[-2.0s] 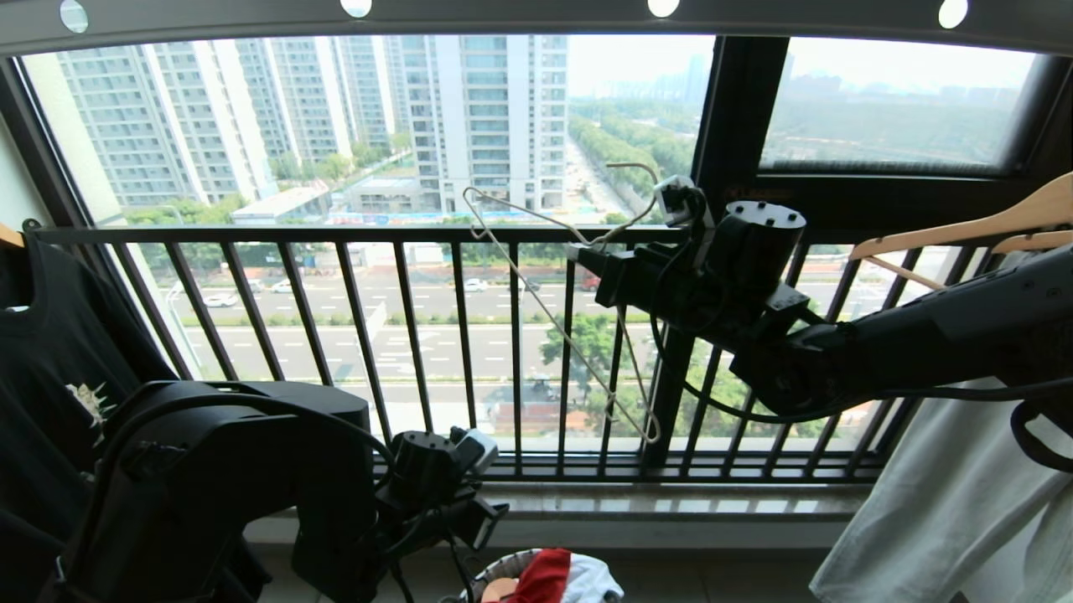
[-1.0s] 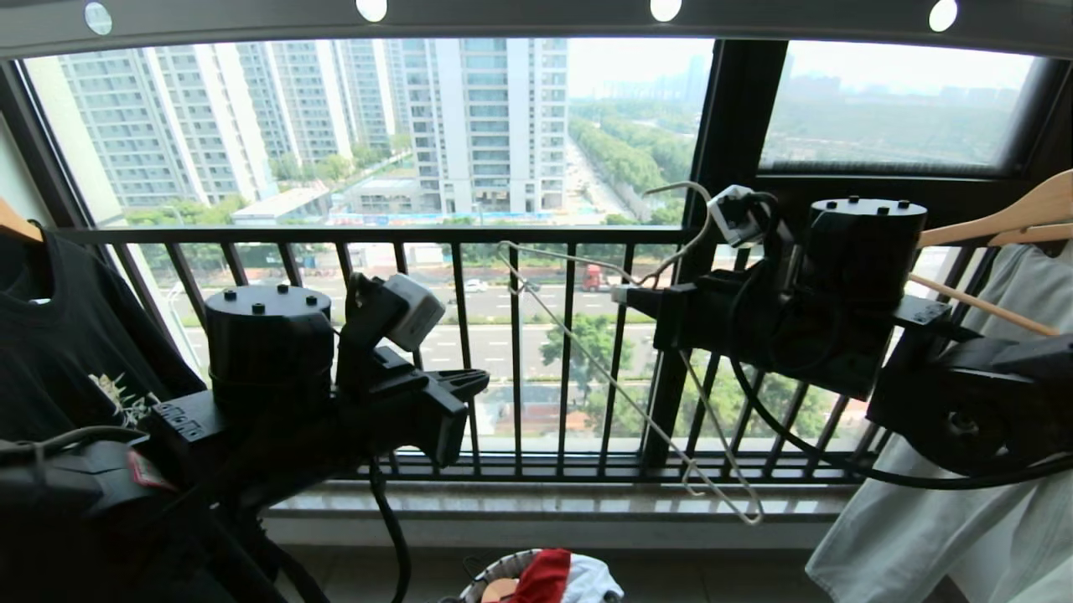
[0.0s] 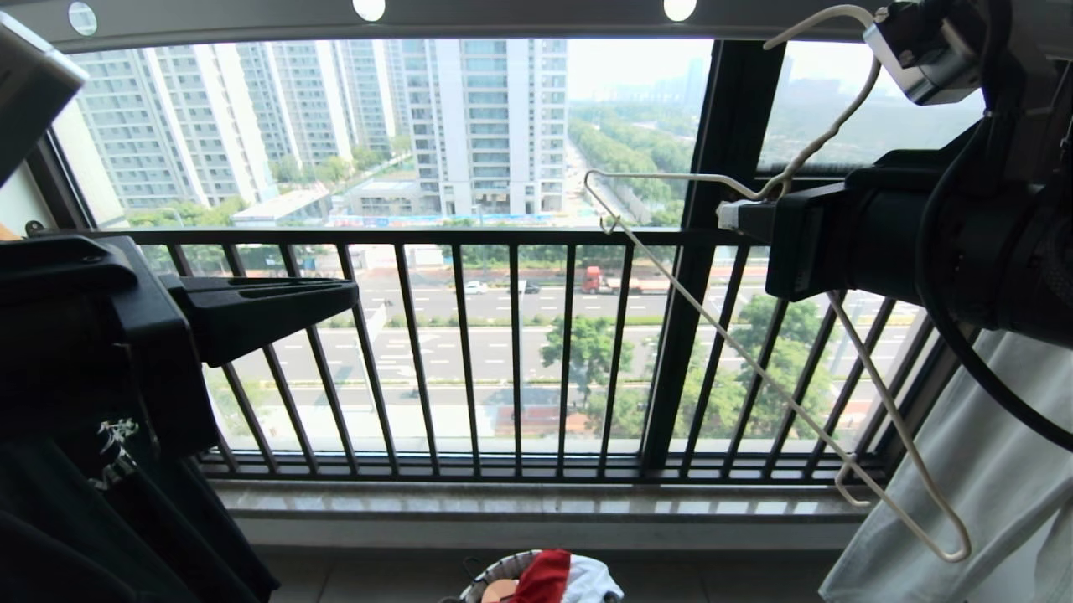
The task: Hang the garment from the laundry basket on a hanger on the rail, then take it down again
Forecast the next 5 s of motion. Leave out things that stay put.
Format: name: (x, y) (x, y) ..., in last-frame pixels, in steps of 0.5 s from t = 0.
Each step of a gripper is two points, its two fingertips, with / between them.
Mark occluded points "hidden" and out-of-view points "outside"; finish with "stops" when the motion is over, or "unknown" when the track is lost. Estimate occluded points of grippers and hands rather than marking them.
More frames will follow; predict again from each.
white wire hanger: (795, 301) (768, 275) (737, 273) (709, 259) (684, 246) (682, 236) (687, 226) (674, 228) (674, 232) (681, 240) (688, 248)
robot's left gripper: (350, 283)/(353, 285) (353, 285)/(356, 287) (362, 295)/(366, 298) (365, 296)/(368, 299) (352, 288)/(356, 290) (343, 283)/(346, 286) (342, 283)/(345, 285) (331, 275)/(334, 277) (316, 266)/(319, 269) (310, 262)/(313, 265) (308, 262)/(311, 264)
robot's right gripper: (728, 212)/(734, 211) (709, 187)/(715, 186) (671, 184)/(677, 182) (656, 167)/(662, 166) (637, 160)/(643, 159) (654, 157)/(660, 156) (665, 147)/(671, 147) (648, 170)/(654, 169) (652, 179)/(657, 178) (654, 185)/(659, 183) (653, 195)/(689, 186)

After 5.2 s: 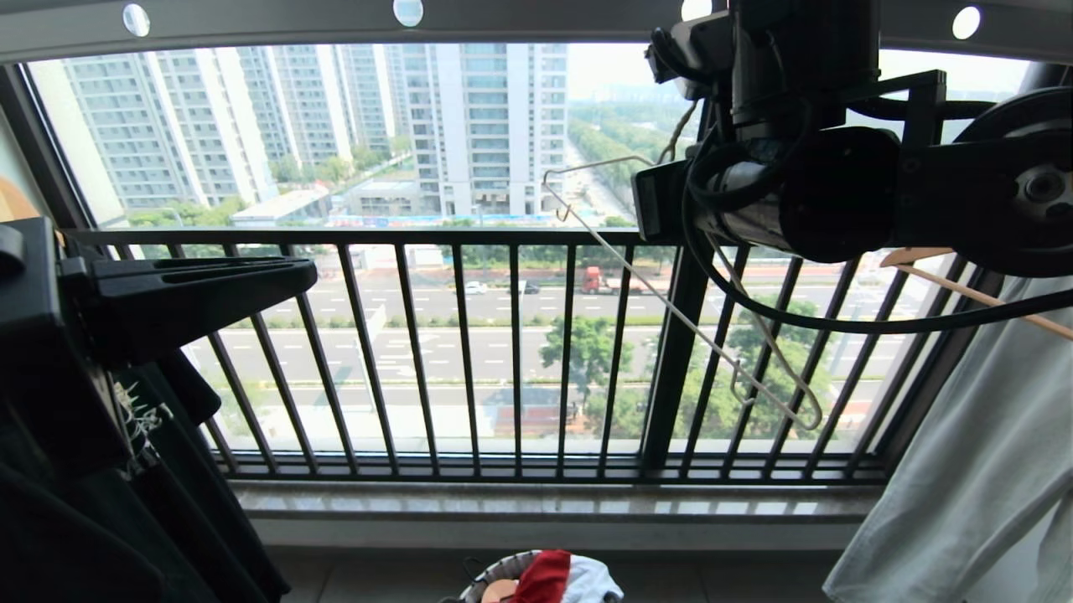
white wire hanger: (691, 251) (675, 247) (659, 243) (682, 263) (654, 267) (678, 262) (639, 252) (602, 244) (574, 241) (596, 250) (629, 260)
robot's left gripper: (309, 262)/(312, 264) (324, 274)/(327, 276) (397, 339)/(400, 341) (419, 380)/(421, 383) (304, 484)/(306, 487) (65, 515)/(68, 516) outside outside outside outside outside
robot's right gripper: (644, 194)/(704, 180) (667, 192)/(768, 170) (828, 203)/(935, 177) outside outside outside outside outside outside outside outside

